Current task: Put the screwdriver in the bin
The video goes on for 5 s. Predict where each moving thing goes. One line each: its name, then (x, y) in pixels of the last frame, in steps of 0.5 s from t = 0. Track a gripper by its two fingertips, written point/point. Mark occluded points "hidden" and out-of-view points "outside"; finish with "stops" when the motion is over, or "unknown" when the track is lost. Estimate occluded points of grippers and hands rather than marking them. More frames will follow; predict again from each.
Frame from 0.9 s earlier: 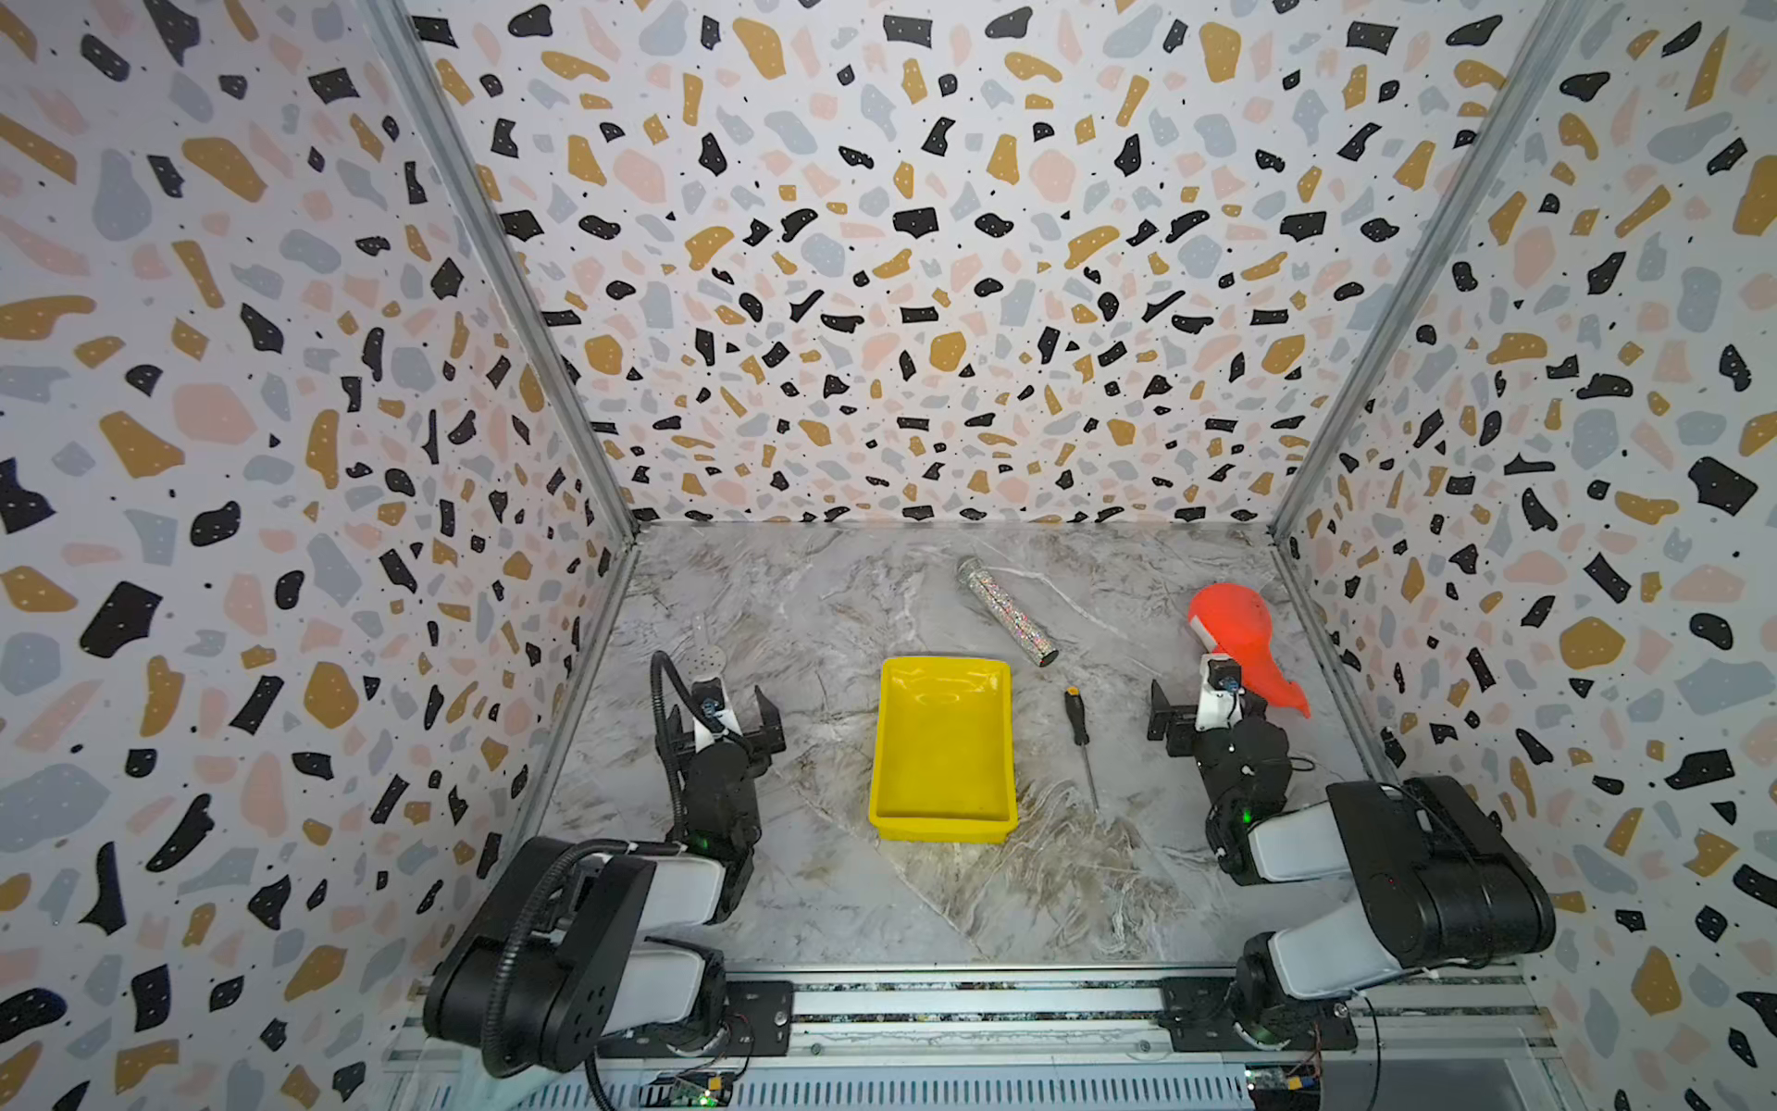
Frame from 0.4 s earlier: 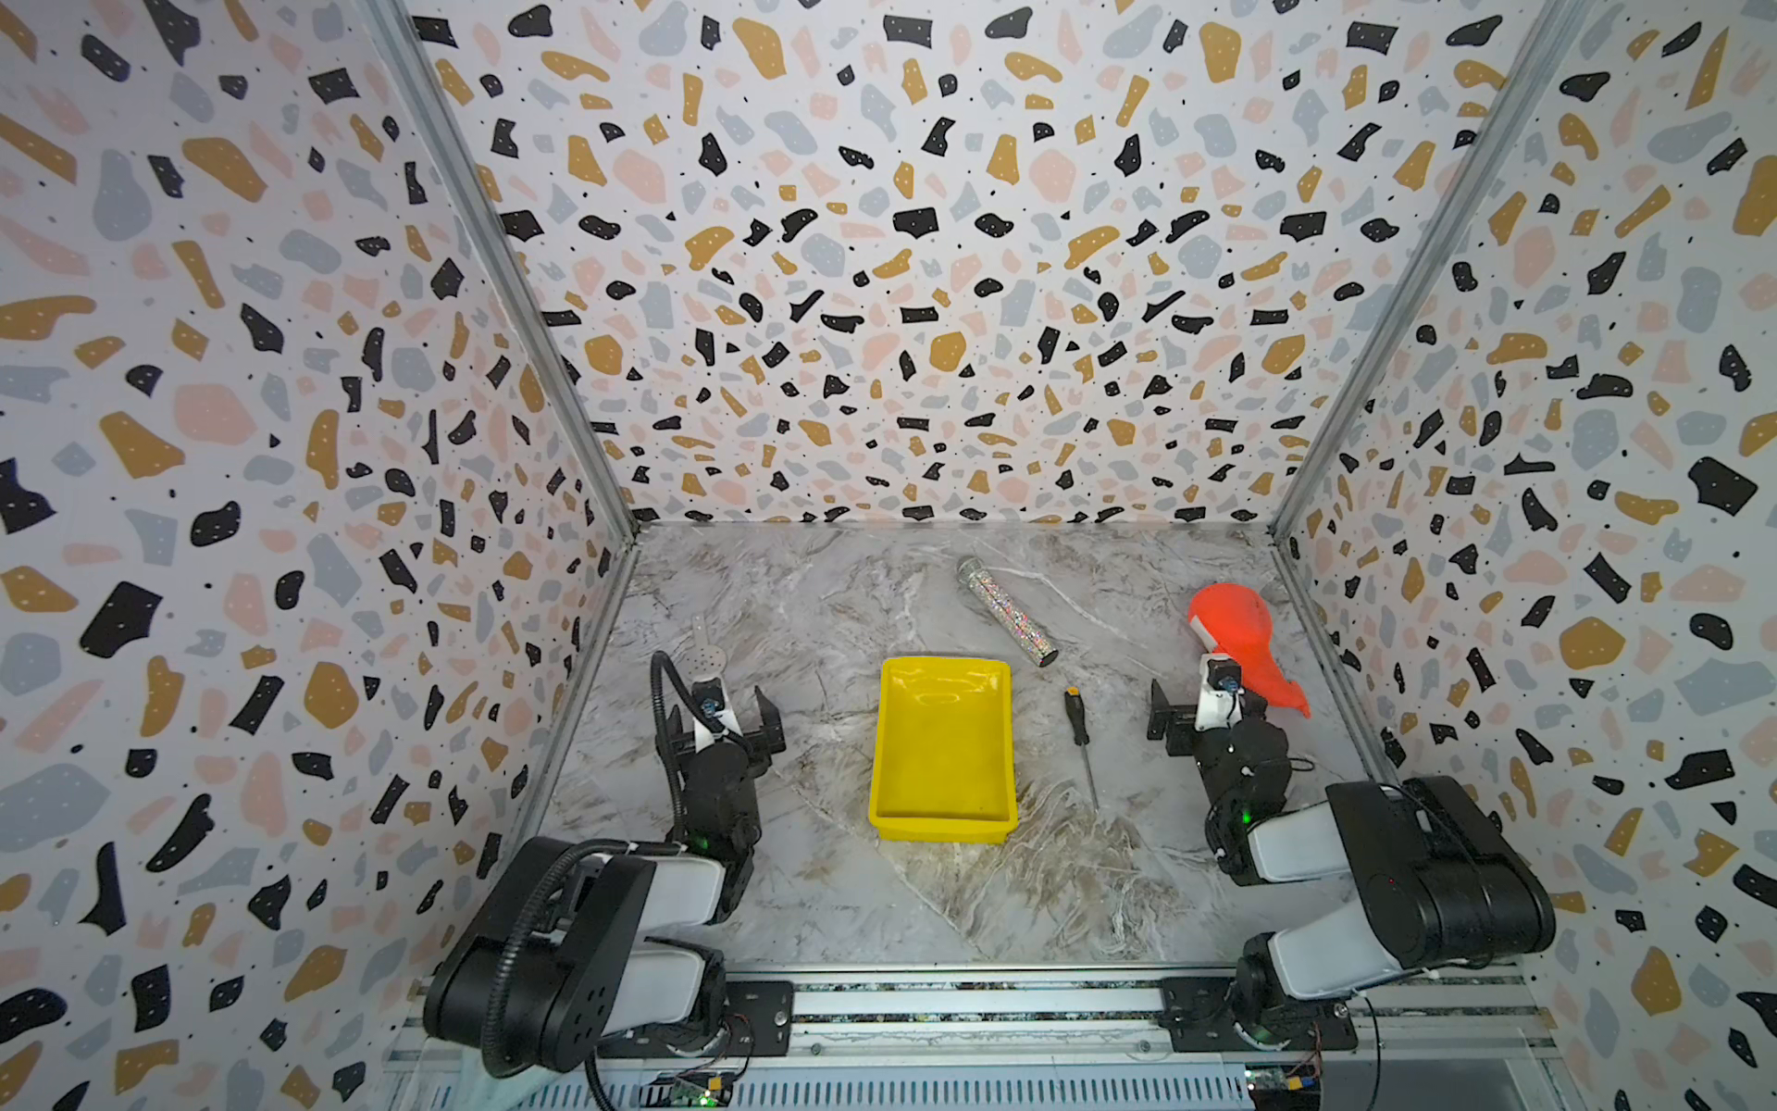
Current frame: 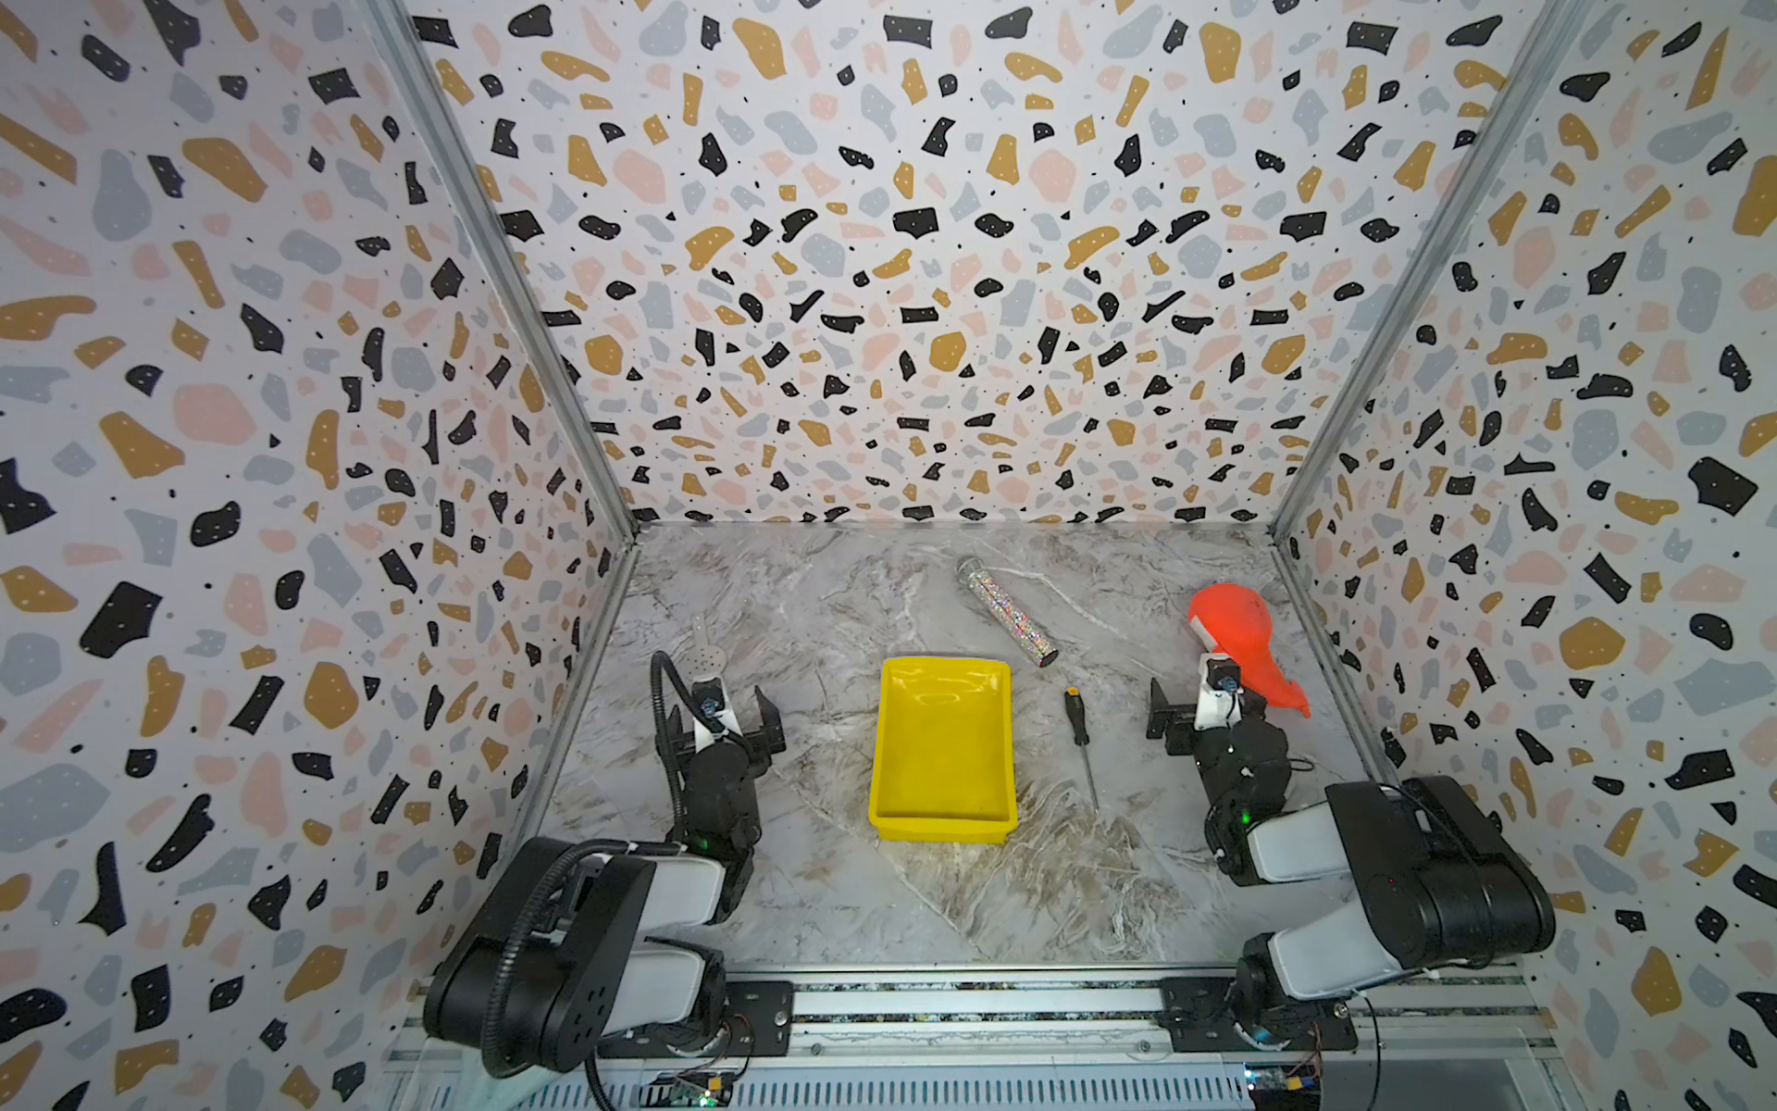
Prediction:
black-handled screwdriver: (1080, 739) (1080, 739) (1080, 739) (1080, 739) (1080, 739) (1080, 739) (1083, 739) (1033, 721) (961, 721) (917, 725) (914, 722)
left gripper: (680, 694)/(758, 686) (683, 694)/(761, 686) (680, 653)/(761, 650) (697, 733)/(766, 728) stops
right gripper: (1155, 680)/(1238, 680) (1155, 680)/(1238, 680) (1183, 650)/(1258, 675) (1136, 758)/(1199, 764) (1055, 689)/(1086, 694) (1066, 717)/(1094, 714) (1072, 725)/(1086, 722) (1027, 702)/(1037, 694) (959, 701)/(968, 689) (916, 712)/(926, 698) (911, 706)/(922, 692)

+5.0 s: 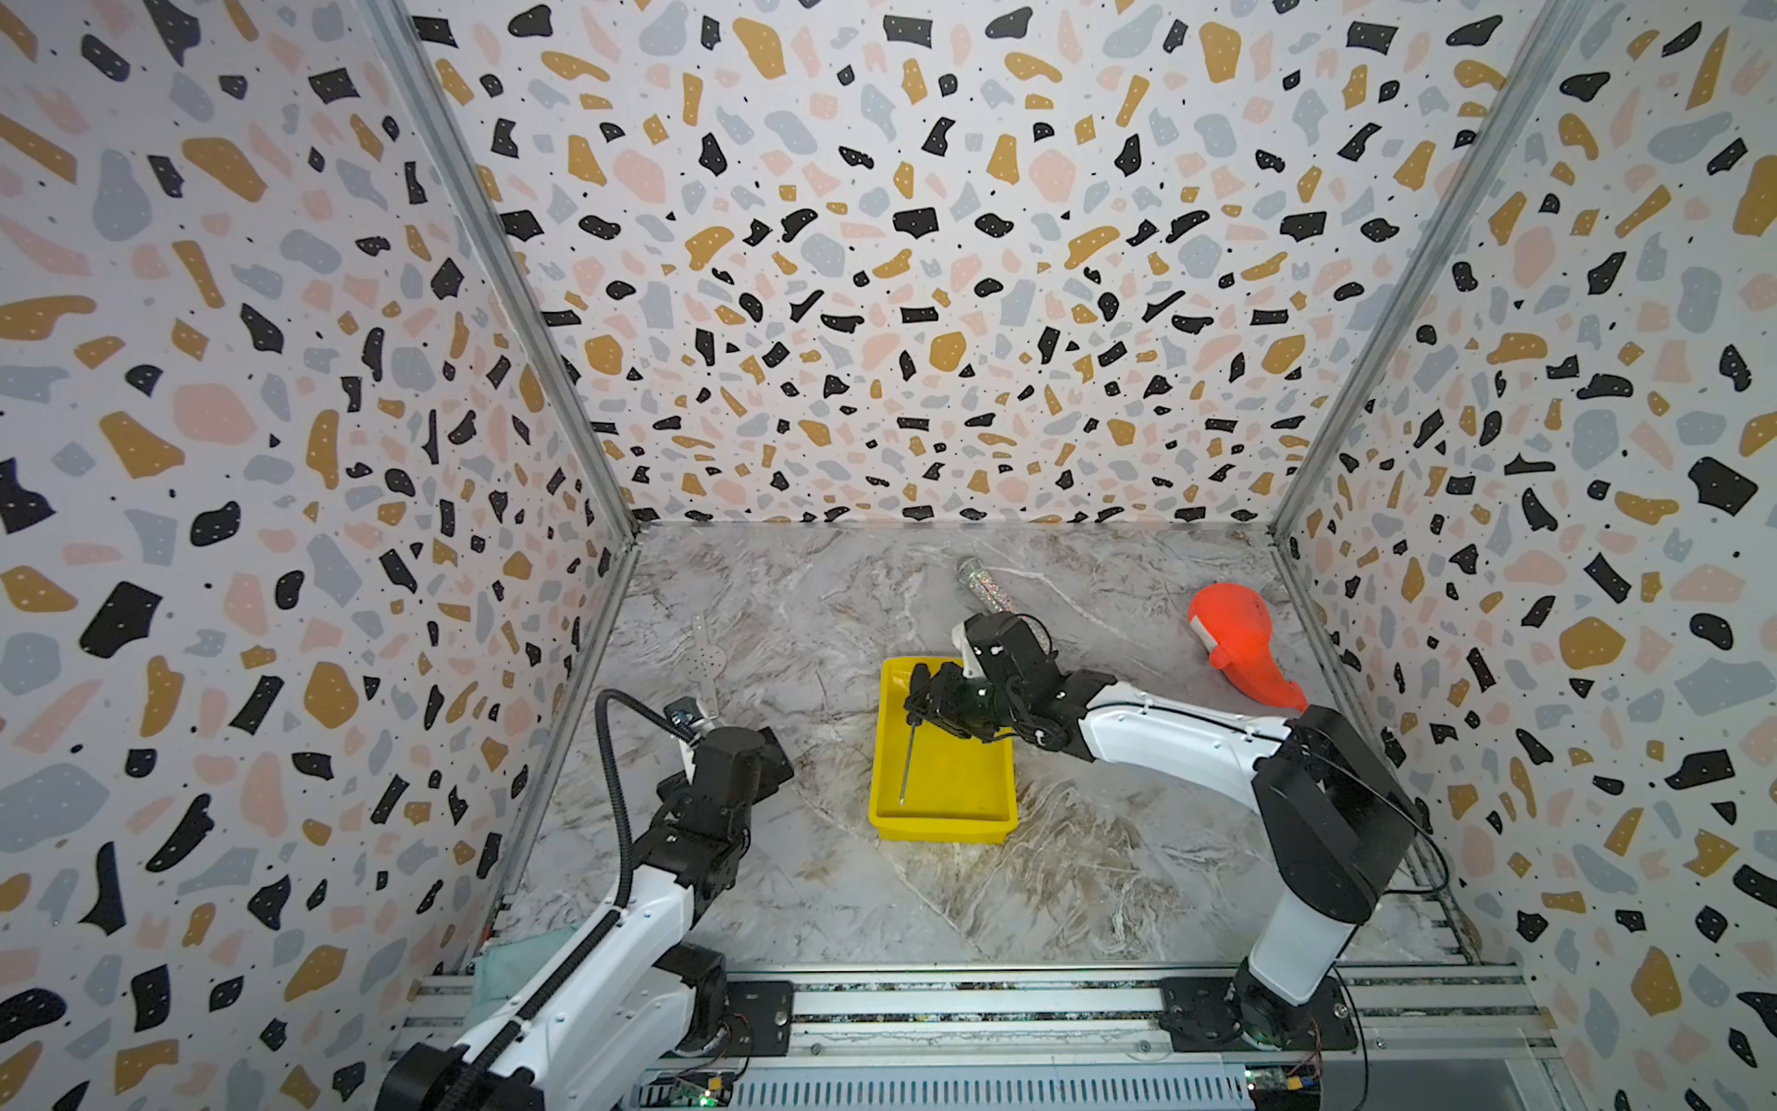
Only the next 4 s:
left gripper: (705, 739)/(772, 728) (705, 739)/(772, 728) (705, 739)/(772, 728) (705, 739)/(772, 728) (705, 738)/(773, 727) (703, 731)/(773, 718) (691, 698)/(768, 680) stops
right gripper: (911, 705)/(922, 692) (914, 708)/(925, 680) (997, 642)/(1016, 619) (1125, 663)/(1172, 663) (1185, 680)/(1252, 688) (1168, 688)/(1246, 690) stops

